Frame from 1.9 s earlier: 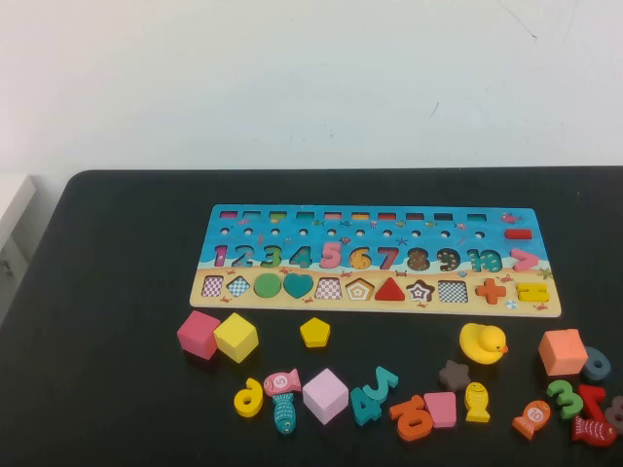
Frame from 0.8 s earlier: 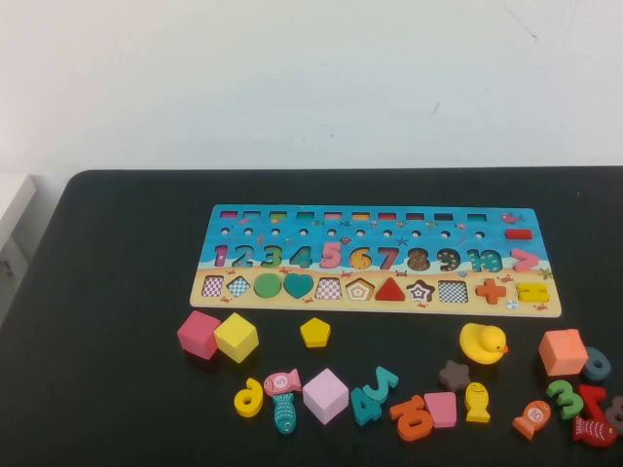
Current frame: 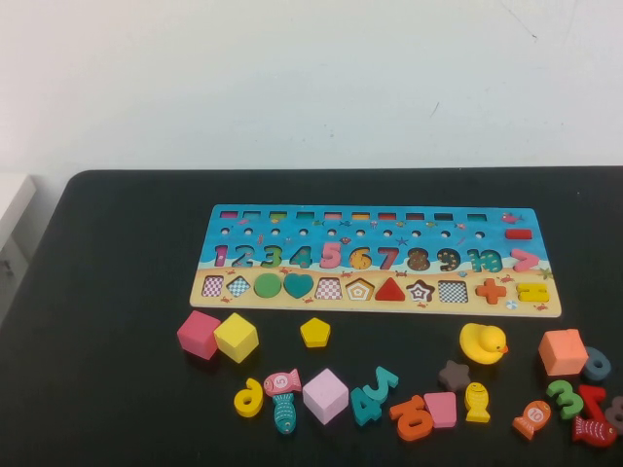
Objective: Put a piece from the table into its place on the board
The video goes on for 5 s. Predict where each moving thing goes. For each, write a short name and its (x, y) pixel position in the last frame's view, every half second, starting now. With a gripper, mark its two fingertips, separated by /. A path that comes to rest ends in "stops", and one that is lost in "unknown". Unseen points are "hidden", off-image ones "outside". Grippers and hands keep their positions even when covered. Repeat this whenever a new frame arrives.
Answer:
yellow pentagon piece: (315, 333) (315, 333) (315, 333) (315, 333) (315, 333) (316, 333) (318, 334) (336, 304) (354, 273) (364, 284) (365, 286)
robot's left gripper: outside outside (50, 267)/(50, 267) (279, 298)/(279, 298) (324, 308)/(324, 309) (312, 326)/(347, 332) (310, 340)/(342, 347) (324, 315)/(350, 320) (351, 277)/(376, 282) (364, 292)/(389, 297) (362, 291)/(386, 298)

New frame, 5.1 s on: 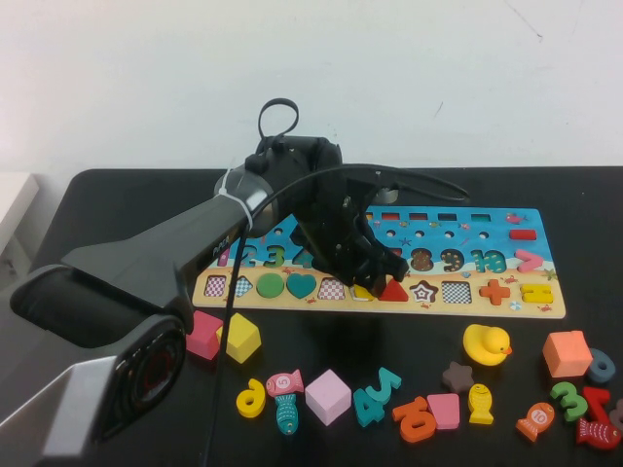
robot's left gripper: (362, 291)/(386, 298) (362, 294)/(386, 301) (361, 294)/(385, 301) (362, 294)/(385, 301) (361, 290)/(384, 297) (358, 290)/(381, 298) (362, 294)/(386, 301) (360, 292)/(383, 298) (358, 292)/(383, 299) (351, 290)/(388, 301) (354, 281)/(356, 282)

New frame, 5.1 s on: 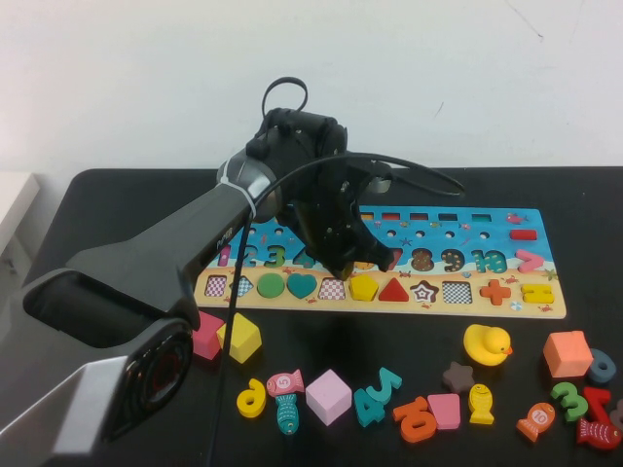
robot's left gripper: (352, 280)/(352, 281) (354, 296)/(354, 296) (341, 232)/(341, 232) outside outside outside outside outside outside outside outside

